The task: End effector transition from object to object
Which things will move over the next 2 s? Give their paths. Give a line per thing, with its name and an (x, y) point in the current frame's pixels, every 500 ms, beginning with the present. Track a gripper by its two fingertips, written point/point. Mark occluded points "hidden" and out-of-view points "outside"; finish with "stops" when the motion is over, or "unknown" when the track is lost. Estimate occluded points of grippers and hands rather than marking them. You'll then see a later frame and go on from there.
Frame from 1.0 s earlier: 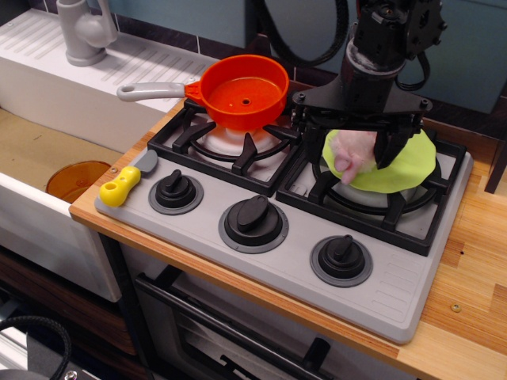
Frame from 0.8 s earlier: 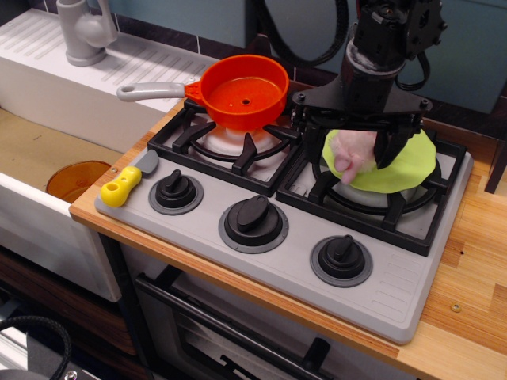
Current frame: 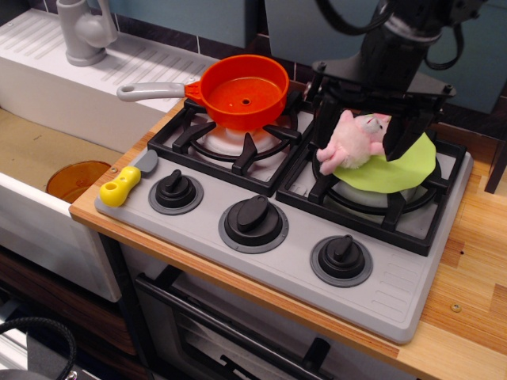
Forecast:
black robot gripper: (320, 147)/(390, 160) (249, 122)/(323, 137) (181, 119)/(246, 135) (138, 112)/(198, 130) (125, 116)/(182, 132)

